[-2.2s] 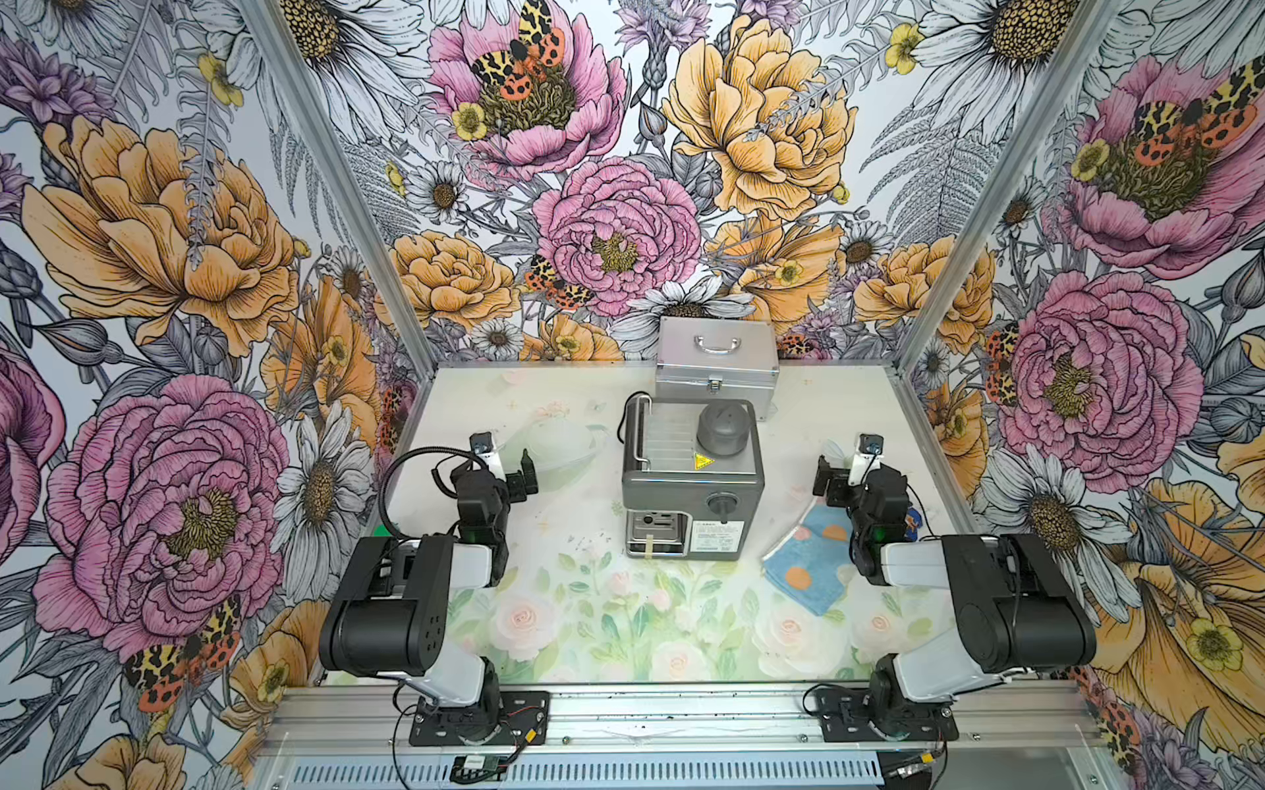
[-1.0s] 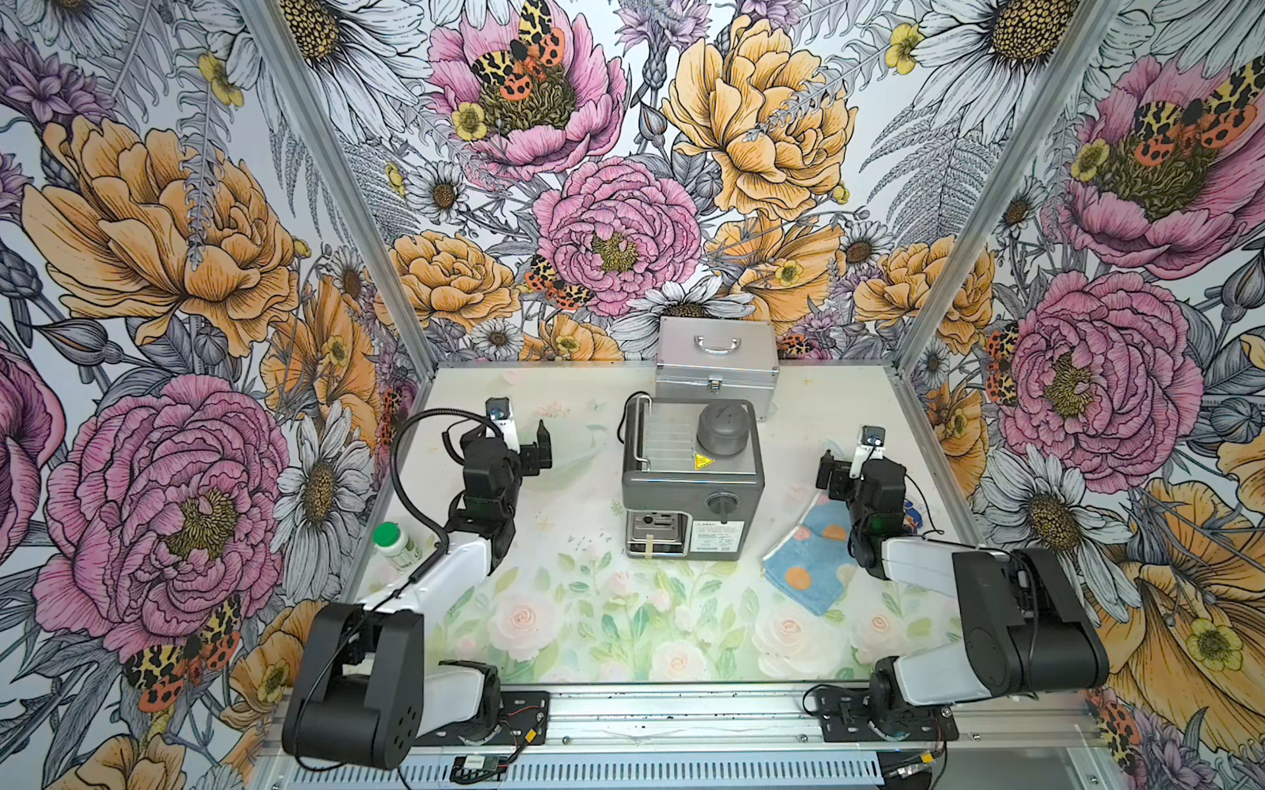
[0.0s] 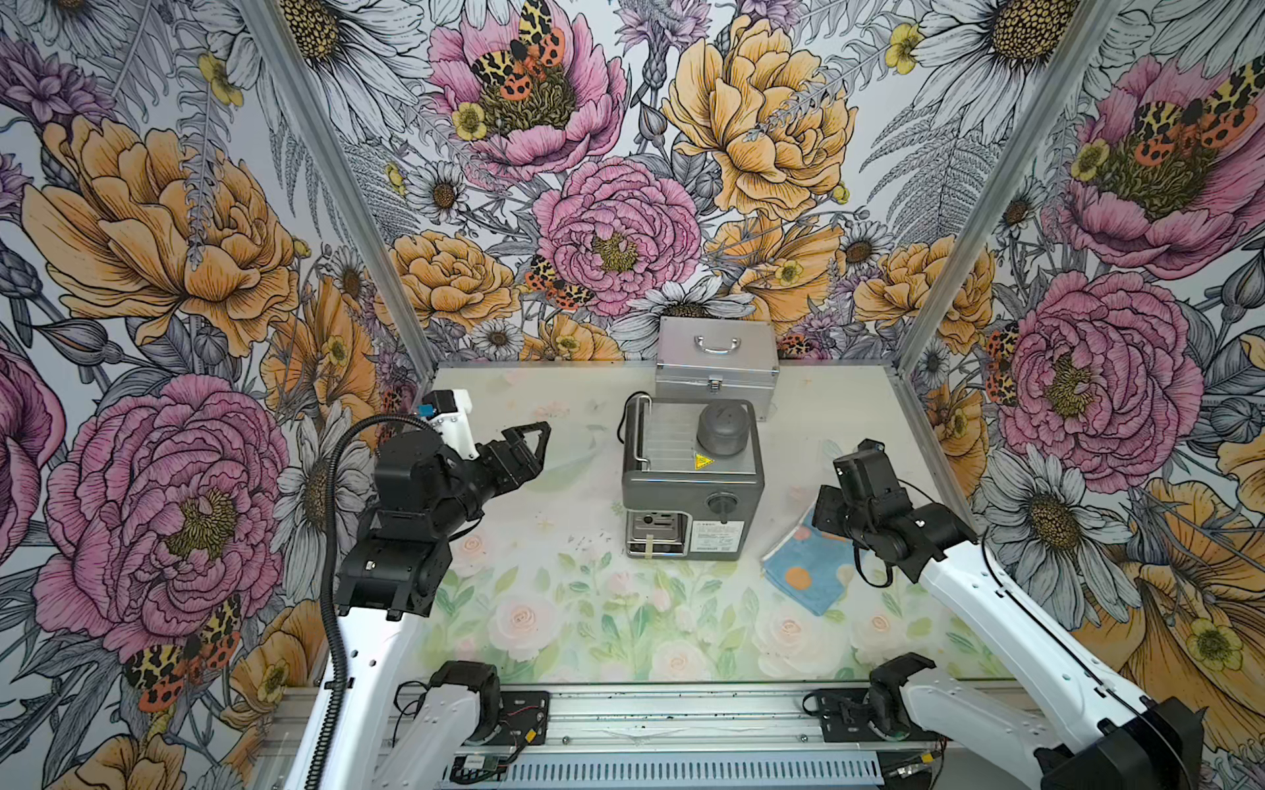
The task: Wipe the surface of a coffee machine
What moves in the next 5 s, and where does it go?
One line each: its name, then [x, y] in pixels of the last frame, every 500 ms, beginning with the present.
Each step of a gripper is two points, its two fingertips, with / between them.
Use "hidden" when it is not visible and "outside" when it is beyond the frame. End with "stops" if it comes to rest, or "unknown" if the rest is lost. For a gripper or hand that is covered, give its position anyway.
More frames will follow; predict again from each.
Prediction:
blue patterned cloth: [814, 555] [814, 556] [812, 557] [810, 550] [812, 524] [781, 493] [704, 477] [686, 459] [684, 465] [704, 468] [732, 466]
robot's left gripper: [508, 443]/[545, 426] [560, 461]/[601, 451] [568, 496]/[605, 487] [553, 474]/[592, 463] [582, 454]/[623, 445] [587, 443]/[629, 433] [597, 442]/[637, 434] stops
robot's right gripper: [819, 501]/[853, 510] [817, 552]/[864, 566] [817, 548]/[838, 556] [827, 548]/[827, 548] [833, 501]/[834, 501] [827, 459]/[828, 459] [684, 452]/[685, 452] [722, 448]/[723, 448] [689, 455]/[690, 454] [724, 463]/[725, 463] [773, 465]/[774, 465]

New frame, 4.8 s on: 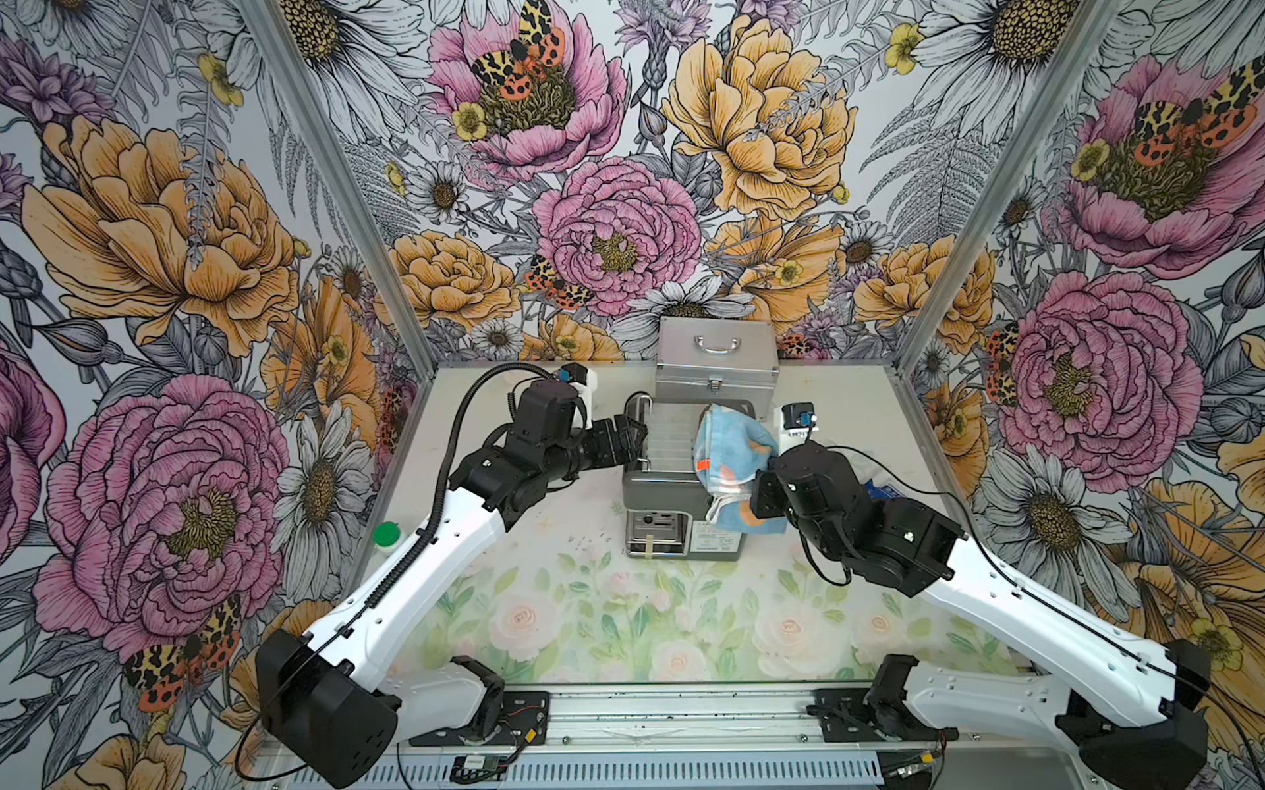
blue patterned cloth: [739, 466] [718, 464] [684, 467] [716, 474] [704, 455] [662, 426] [658, 419] [666, 411] [689, 409] [733, 411] [757, 440]
robot's right gripper: [761, 461]/[762, 461] [742, 464]/[743, 464] [691, 460]/[692, 460] [739, 467]/[740, 467] [734, 426]/[735, 426] [667, 407]/[668, 407] [669, 405]/[670, 405] [668, 393]/[669, 393] [722, 367]/[723, 367] [759, 423]/[760, 423] [783, 454]/[784, 454]

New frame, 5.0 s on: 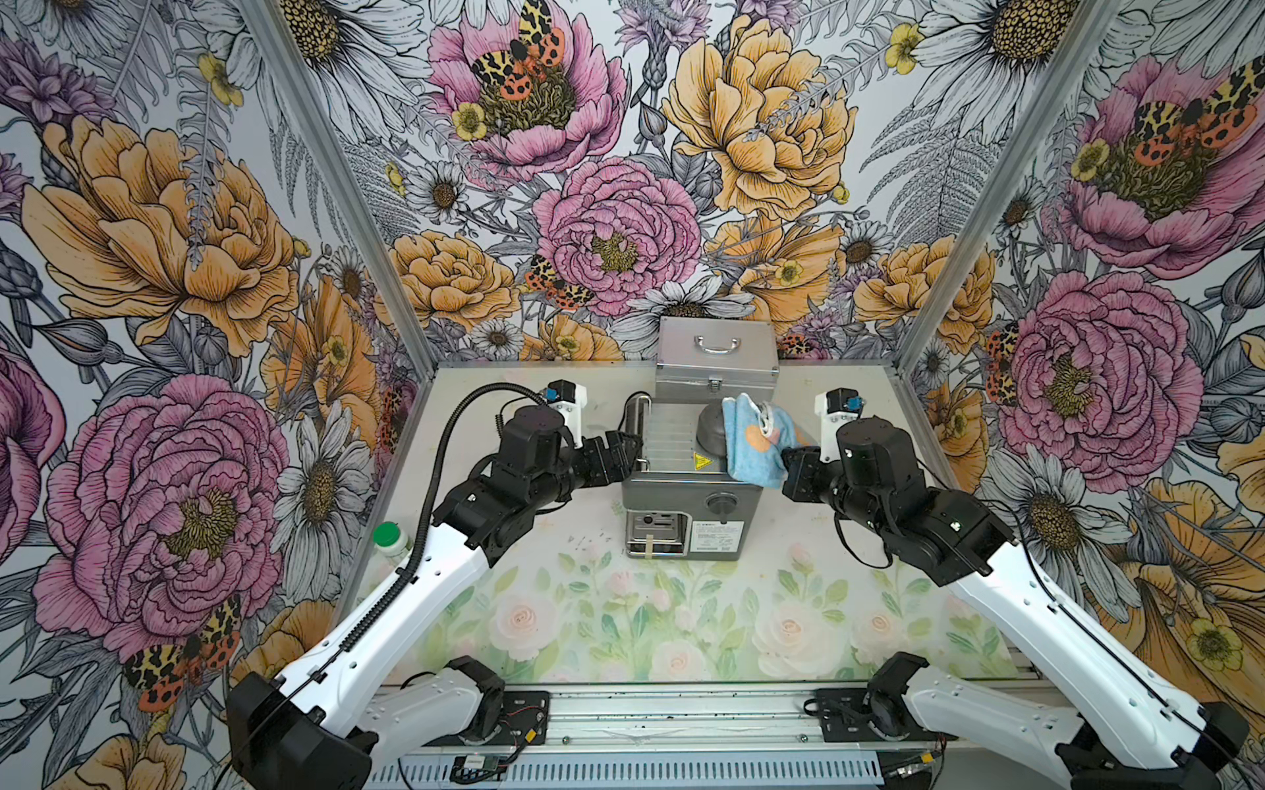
blue patterned cloth: [757, 440] [767, 456] [765, 496] [761, 529] [757, 419] [757, 474] [746, 554] [750, 506] [733, 504] [757, 450] [746, 450]
robot's left gripper: [600, 447]/[639, 441] [606, 446]/[645, 440] [611, 445]/[651, 440] [612, 447]/[651, 442] [620, 458]/[661, 455] [623, 456]/[664, 452] [622, 457]/[664, 454] [611, 453]/[655, 450] [606, 448]/[648, 444] [614, 461]/[656, 456] [612, 463]/[655, 457]
robot's right gripper: [783, 454]/[784, 454] [758, 469]/[758, 469] [747, 503]/[747, 503] [746, 531]/[747, 532] [757, 417]/[757, 417] [751, 494]/[751, 494] [756, 541]/[757, 541] [746, 496]/[747, 496] [744, 489]/[745, 489] [747, 440]/[748, 440] [761, 425]/[762, 425]

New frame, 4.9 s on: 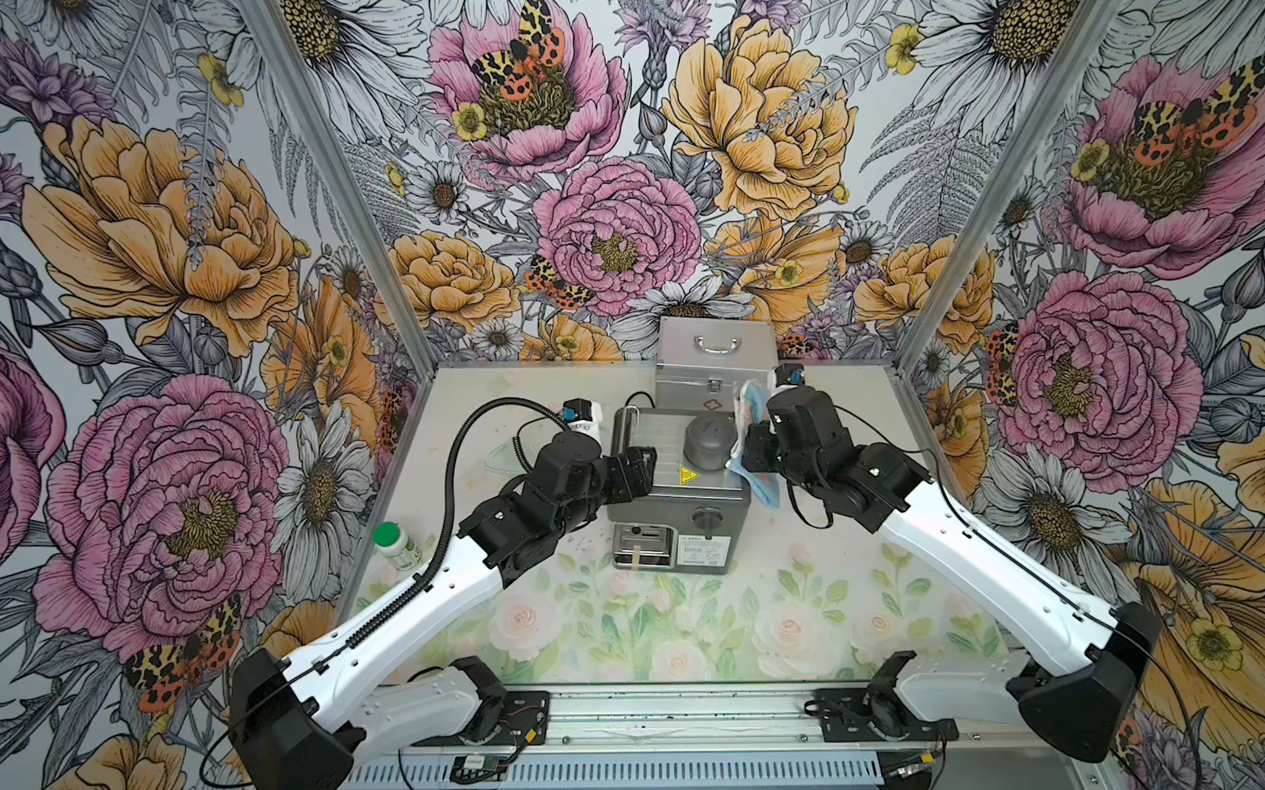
blue patterned cloth: [753, 442] [719, 480] [691, 499] [674, 518] [687, 536] [694, 568] [718, 573] [731, 558] [734, 553] [712, 556] [710, 552]
robot's right gripper: [752, 431]/[753, 431] [738, 460]/[739, 459] [621, 516]/[621, 515] [672, 521]/[673, 521] [719, 521]/[720, 521] [712, 542]/[713, 542] [712, 574]/[713, 574] [722, 556]/[723, 556] [727, 548]/[728, 548] [703, 565]/[704, 564] [693, 528]/[694, 528]

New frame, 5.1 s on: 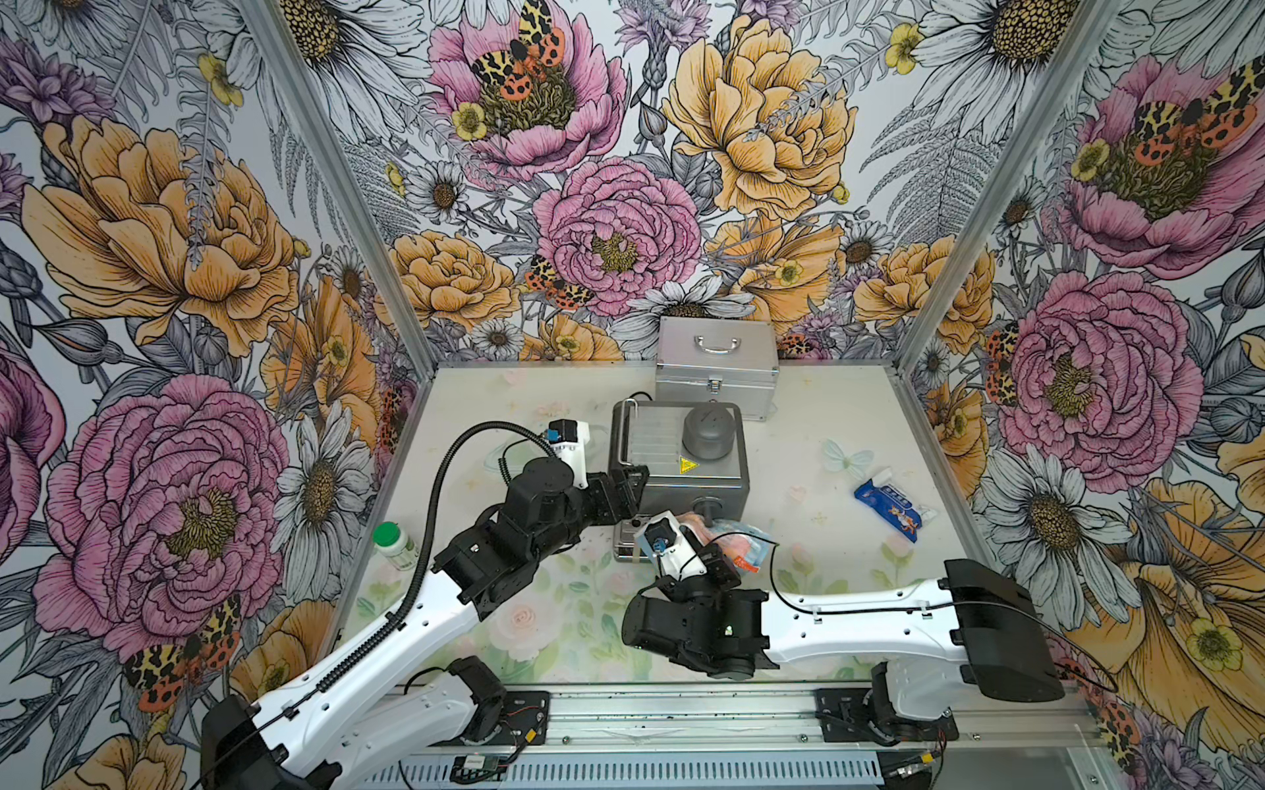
blue patterned cloth: [712, 551] [719, 561] [697, 559] [653, 548] [639, 546] [632, 540] [601, 515] [535, 506] [532, 504] [564, 507] [623, 521]
robot's left gripper: [609, 479]/[648, 474] [608, 479]/[647, 475] [573, 500]/[615, 498] [601, 534]/[633, 554] [609, 537]/[639, 558] [625, 537]/[627, 539] [597, 519]/[599, 520] [525, 514]/[527, 514] [526, 511]/[528, 510] [561, 506]/[562, 505] [619, 506]/[620, 506]
robot's right gripper: [693, 527]/[694, 527] [714, 558]/[714, 558] [695, 550]/[696, 550] [671, 515]/[672, 515] [629, 528]/[630, 528] [614, 525]/[615, 525] [643, 507]/[654, 499] [691, 422]/[734, 410] stops

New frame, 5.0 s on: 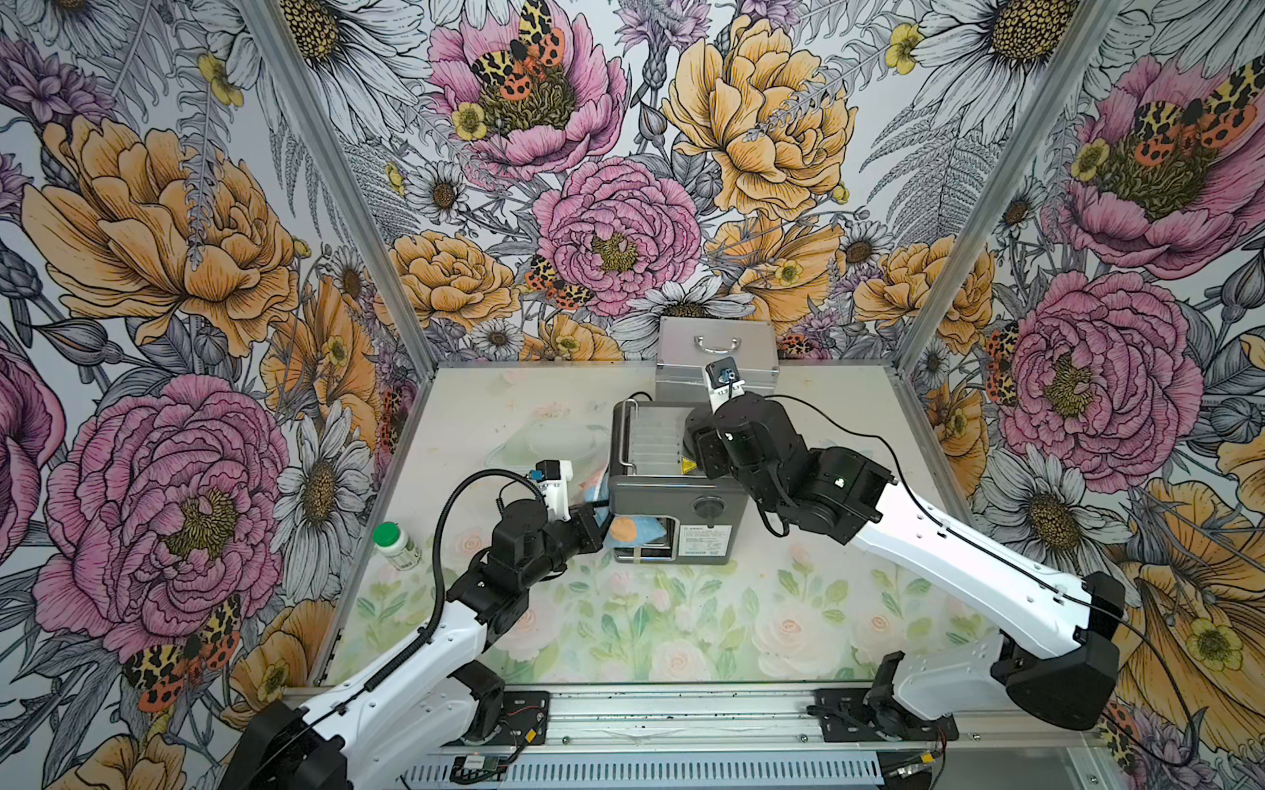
blue patterned cloth: [623, 519] [631, 538] [639, 546] [644, 538] stops
robot's left gripper: [617, 504]/[618, 503] [631, 530]/[632, 530] [640, 545]/[641, 545] [650, 517]/[651, 517] [655, 508]/[656, 509] [665, 509]/[666, 509] [667, 543]/[668, 543] [664, 520]/[665, 520] [662, 504]/[663, 504] [659, 519]/[660, 519] [649, 510]/[649, 510]

